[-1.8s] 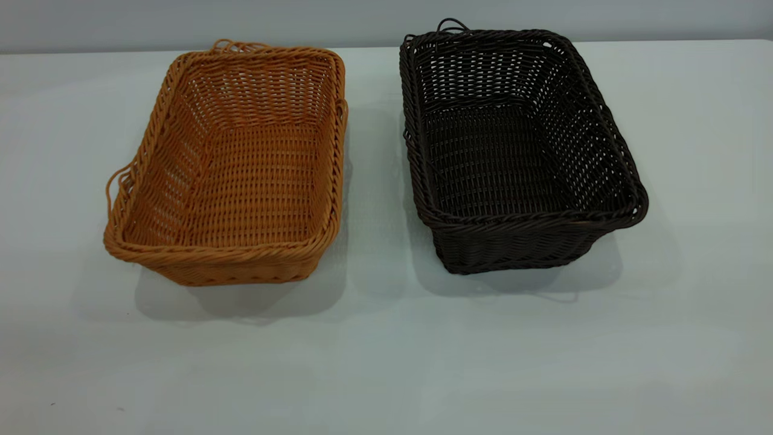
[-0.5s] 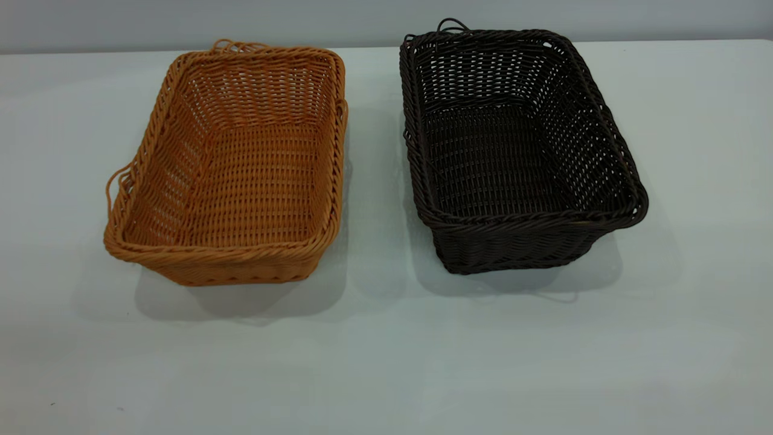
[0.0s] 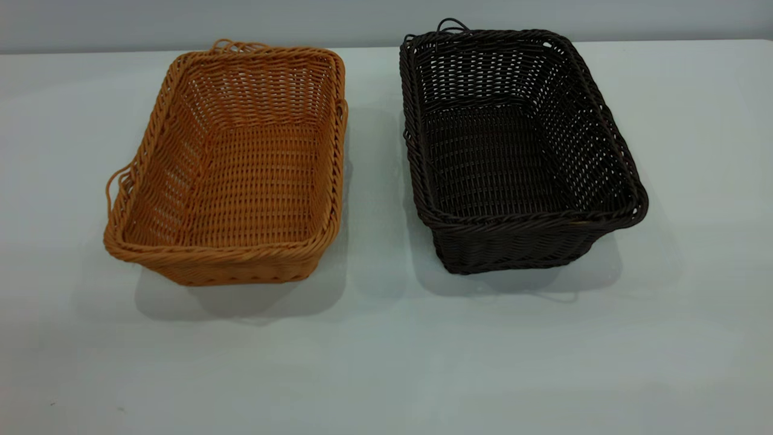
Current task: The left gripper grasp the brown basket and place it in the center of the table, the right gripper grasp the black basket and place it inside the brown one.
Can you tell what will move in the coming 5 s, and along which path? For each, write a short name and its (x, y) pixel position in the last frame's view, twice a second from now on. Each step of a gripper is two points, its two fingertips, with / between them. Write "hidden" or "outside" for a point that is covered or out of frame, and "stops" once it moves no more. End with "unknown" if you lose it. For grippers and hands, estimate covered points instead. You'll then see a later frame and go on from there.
brown wicker basket: (234, 166) (234, 166) (234, 166) (234, 166) (234, 166) (234, 166) (232, 166) (229, 171) (240, 179) (317, 202) (342, 202)
black wicker basket: (516, 151) (516, 151) (516, 151) (516, 151) (516, 151) (516, 151) (517, 150) (536, 104) (557, 54) (575, 8) (580, 4)
robot's left gripper: outside outside outside outside outside (34, 80)/(85, 77) (111, 155)/(156, 151) (155, 194)/(172, 194) (174, 180)/(180, 183) (307, 150)/(308, 157) (343, 145)/(341, 156)
robot's right gripper: outside outside (534, 181)/(593, 206) (444, 210)/(483, 273) (494, 216)/(517, 268) (485, 209)/(504, 260) (484, 210)/(505, 260) (490, 231)/(499, 251) (553, 121)/(562, 139) (619, 37)/(632, 55) (622, 26)/(634, 45)

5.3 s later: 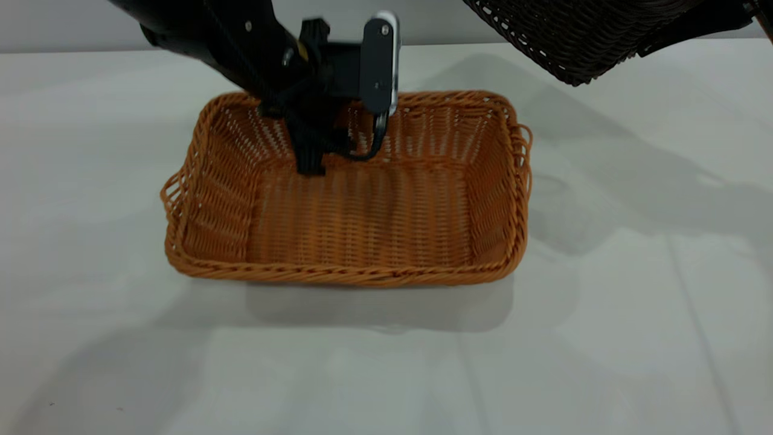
brown wicker basket: (350, 191) (359, 181) (359, 181) (357, 187) (351, 204) (351, 204) (350, 204) (356, 197) (383, 173) (390, 168) (390, 168)
black wicker basket: (580, 5) (614, 2) (408, 61) (335, 116) (342, 114) (329, 94) (331, 127) (356, 140) (381, 123) (389, 124) (389, 129)
robot's left gripper: (355, 106)/(353, 143) outside/(341, 14) outside outside outside outside outside outside outside outside outside
robot's right gripper: (621, 27)/(634, 45) outside/(661, 12) (496, 106)/(515, 116) (464, 175)/(483, 182) (495, 181)/(513, 184) (474, 97)/(492, 99) (456, 141)/(474, 138) (479, 145)/(496, 140) (521, 136)/(540, 134) (502, 139)/(537, 137) (572, 16)/(631, 2)

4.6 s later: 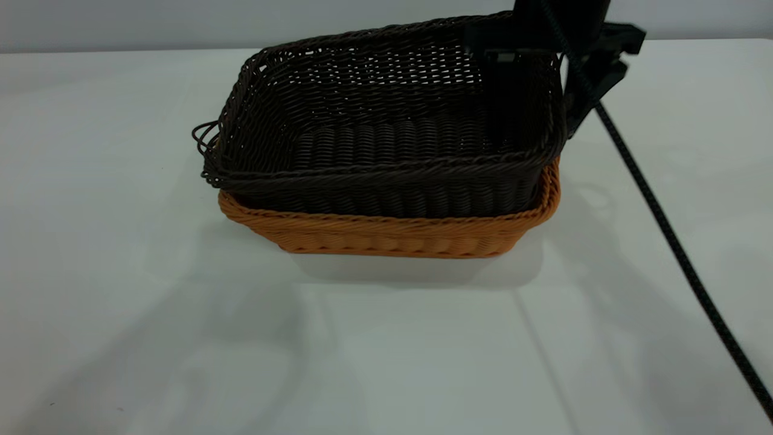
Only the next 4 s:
robot's right gripper: (501, 138)/(549, 134) outside outside stops

